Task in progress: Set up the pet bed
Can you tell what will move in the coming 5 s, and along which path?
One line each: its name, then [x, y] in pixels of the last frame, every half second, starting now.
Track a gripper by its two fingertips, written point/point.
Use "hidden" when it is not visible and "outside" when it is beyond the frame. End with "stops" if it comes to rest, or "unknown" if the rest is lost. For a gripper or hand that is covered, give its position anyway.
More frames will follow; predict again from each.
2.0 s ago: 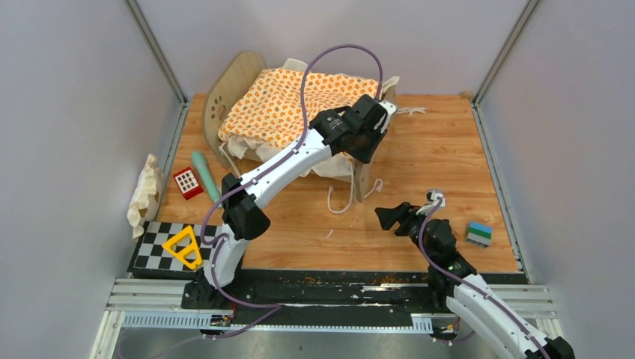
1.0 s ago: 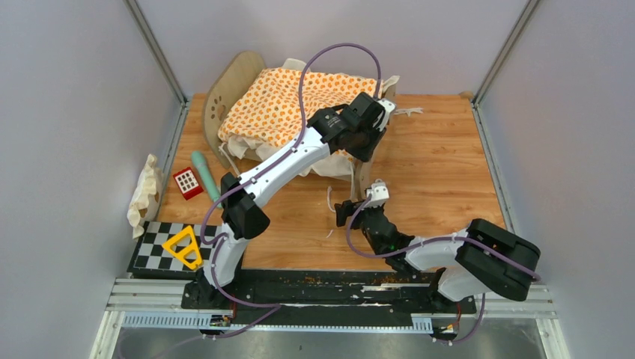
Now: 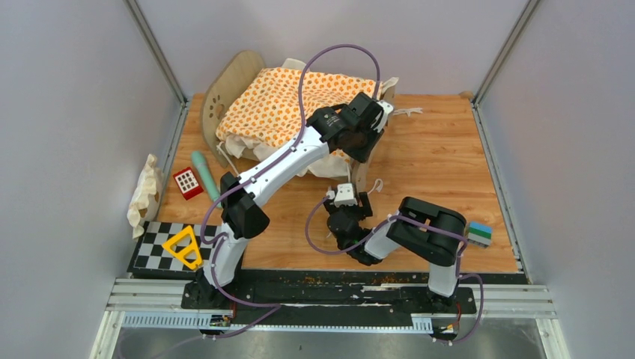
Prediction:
robot's right gripper: [339, 196]/[362, 194] [354, 195]/[359, 195] [338, 212]/[339, 212] [347, 212]/[348, 211] [344, 228]/[364, 217] [331, 215]/[356, 208] [322, 209]/[347, 203] [325, 203]/[350, 199] [322, 204]/[347, 201] [324, 213]/[349, 212] [340, 210]/[364, 211]

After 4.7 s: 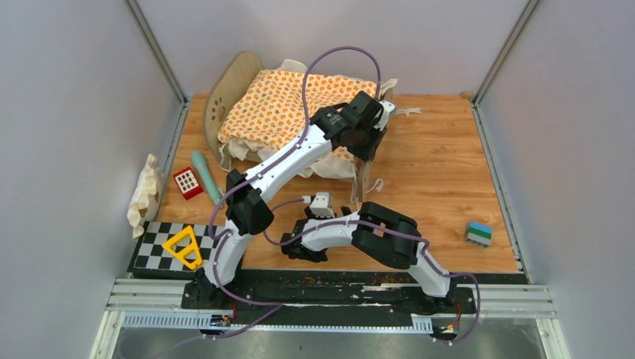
robot's left gripper: [367, 155]/[372, 157] [367, 155]/[372, 157] [367, 155]/[372, 158] [366, 156]/[371, 159] [365, 159]/[370, 162] [364, 160]/[369, 163] [366, 153]/[371, 156] [366, 153]/[371, 156] [366, 153]/[371, 156] [368, 149]/[373, 151] [371, 143]/[376, 145]
robot's right gripper: [334, 213]/[358, 214] [339, 207]/[364, 208] [332, 212]/[358, 212] [334, 230]/[367, 222] [352, 249]/[382, 227] [351, 230]/[380, 214] [339, 230]/[367, 218] [329, 217]/[356, 208] [327, 209]/[354, 202] [333, 209]/[360, 203] [337, 200]/[364, 195]

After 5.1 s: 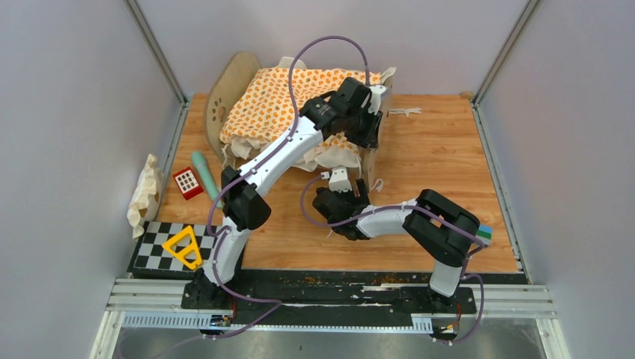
orange patterned cushion with ties: [302, 116] [302, 116] [301, 119] [303, 123] [305, 126] stops
robot's left gripper: [371, 143]/[376, 145] [371, 142]/[376, 145] [370, 149]/[374, 152] [371, 156]/[375, 159] [371, 167]/[375, 169] [371, 167]/[375, 169] [373, 149]/[386, 160] [326, 147]/[346, 160] [290, 203]/[302, 208] [317, 201]/[328, 208] [332, 197]/[342, 202]
robot's right gripper: [336, 197]/[362, 192] [342, 198]/[344, 197] [339, 211]/[340, 211] [346, 234]/[346, 233] [350, 241]/[351, 241] [353, 245]/[354, 244] [353, 246]/[354, 245] [350, 254]/[351, 253] [354, 261]/[355, 261] [355, 269]/[356, 269] [357, 271]/[357, 270]

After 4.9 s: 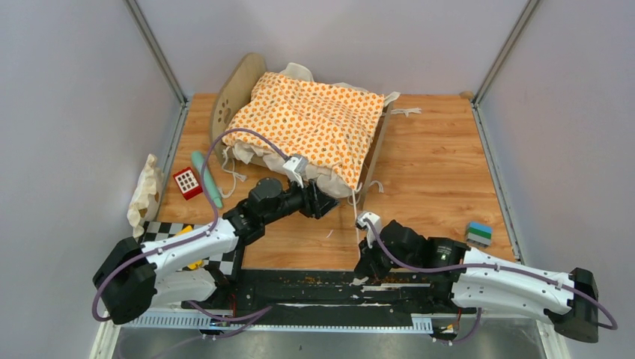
robot's left gripper: [329, 196]/[340, 201] [344, 210]/[354, 215] [357, 220]/[362, 222] [353, 224]/[353, 224] [338, 219]/[338, 219] [329, 210]/[329, 210] [321, 201]/[327, 204] [323, 193]/[336, 203] [327, 209]/[337, 221] [336, 215]/[346, 231] [341, 218]/[350, 237]
robot's right gripper: [356, 271]/[356, 271] [359, 271]/[360, 270] [355, 268]/[355, 268] [359, 251]/[371, 246] [369, 212]/[388, 211] [368, 174]/[395, 177] [365, 167]/[381, 167] [381, 164]/[384, 164] [380, 161]/[384, 161] [381, 157]/[385, 157] [380, 156]/[384, 156]

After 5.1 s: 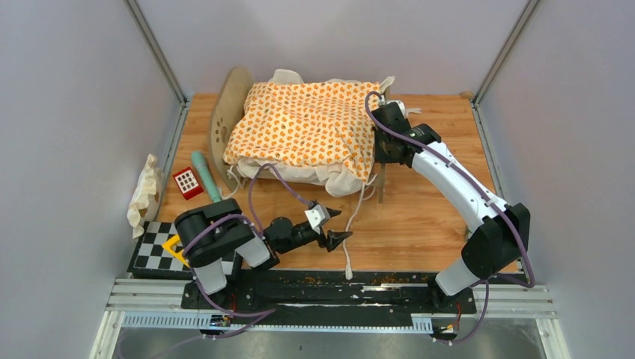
robot's left gripper: [343, 213]/[353, 232] [354, 196]/[368, 217] [361, 190]/[376, 208] [377, 198]/[384, 206] [367, 219]/[367, 219] [364, 227]/[364, 227] [352, 238]/[352, 238] [355, 235]/[355, 235] [357, 240]/[357, 240] stops
robot's right gripper: [380, 157]/[384, 157] [378, 156]/[383, 156] [376, 158]/[381, 158] [375, 158]/[380, 158] [375, 158]/[380, 158] [376, 168]/[381, 168] [375, 176]/[380, 176] [375, 169]/[380, 168] [378, 180]/[393, 179] [358, 223]/[370, 225] [351, 226]/[353, 227]

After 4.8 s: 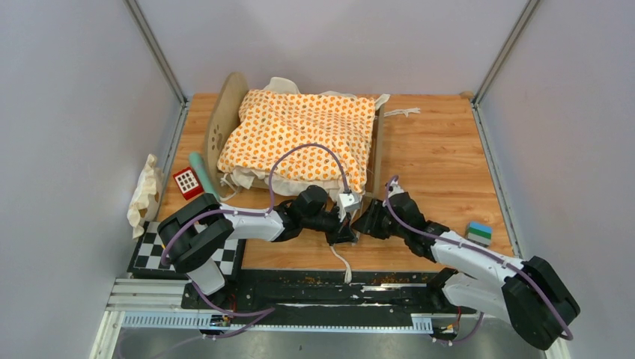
robot's left gripper: [357, 242]/[357, 242] [352, 238]/[354, 243] [342, 236]/[344, 240] [362, 212]/[365, 216] [364, 198]/[367, 201] [352, 201]/[357, 205] [333, 229]/[340, 235] [346, 226]/[353, 232] [342, 232]/[350, 238] [346, 231]/[346, 231] [330, 224]/[330, 224]
robot's right gripper: [352, 225]/[358, 227] [357, 221]/[358, 221] [361, 234]/[362, 234] [362, 230]/[363, 230] [357, 243]/[359, 242] [384, 238]/[389, 240] [379, 235]/[384, 237] [379, 236]/[385, 237] [379, 236]/[385, 237] [377, 235]/[382, 237] [347, 244]/[355, 242]

